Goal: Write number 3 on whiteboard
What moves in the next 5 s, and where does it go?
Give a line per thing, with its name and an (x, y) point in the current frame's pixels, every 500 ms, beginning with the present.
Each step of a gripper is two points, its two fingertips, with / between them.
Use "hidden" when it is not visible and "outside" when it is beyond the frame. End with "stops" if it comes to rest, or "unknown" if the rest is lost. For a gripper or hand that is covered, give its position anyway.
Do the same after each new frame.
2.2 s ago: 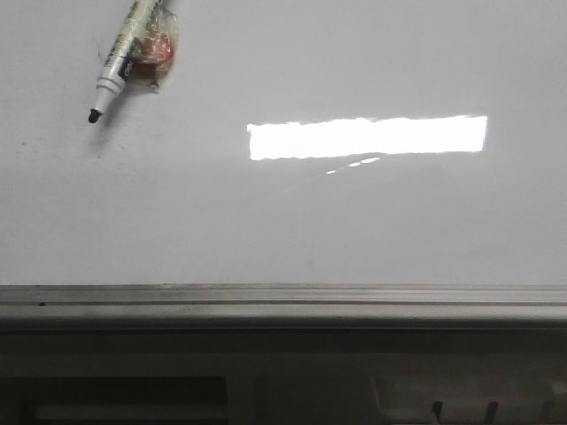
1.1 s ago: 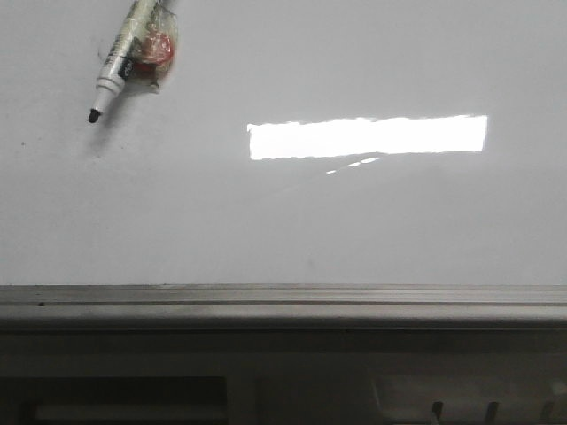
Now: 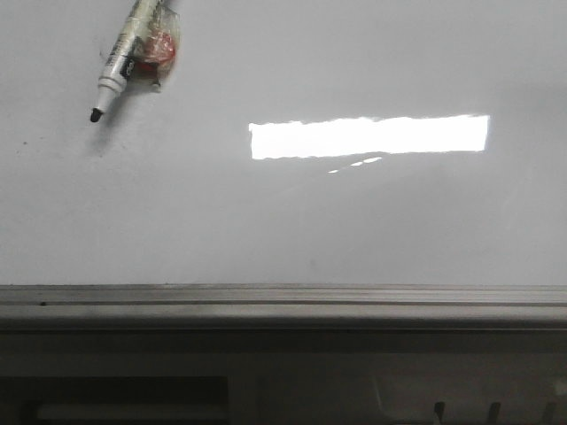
white marker with taped red magnet: (135, 37) (135, 37) (142, 37) hidden hidden hidden hidden hidden (322, 5) (341, 29) (361, 57)
black gripper: outside (74, 37)/(31, 54) (140, 96)/(108, 104) outside outside outside outside outside outside outside (355, 30)/(376, 32)

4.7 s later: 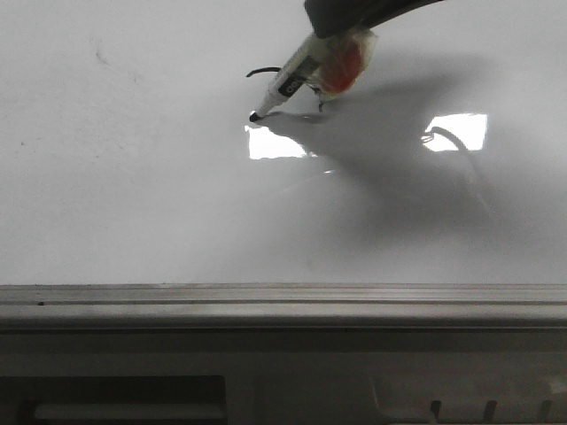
white marker with taped red magnet: (323, 49) (385, 62) (319, 142) (316, 40) hidden hidden hidden (102, 0) (125, 3) (167, 38) (182, 59)
black gripper: (314, 25)/(335, 27) (382, 34)/(404, 35) (306, 117)/(330, 117) outside outside outside outside (126, 74)/(102, 87) (154, 79)/(132, 91) (181, 78)/(153, 86) outside

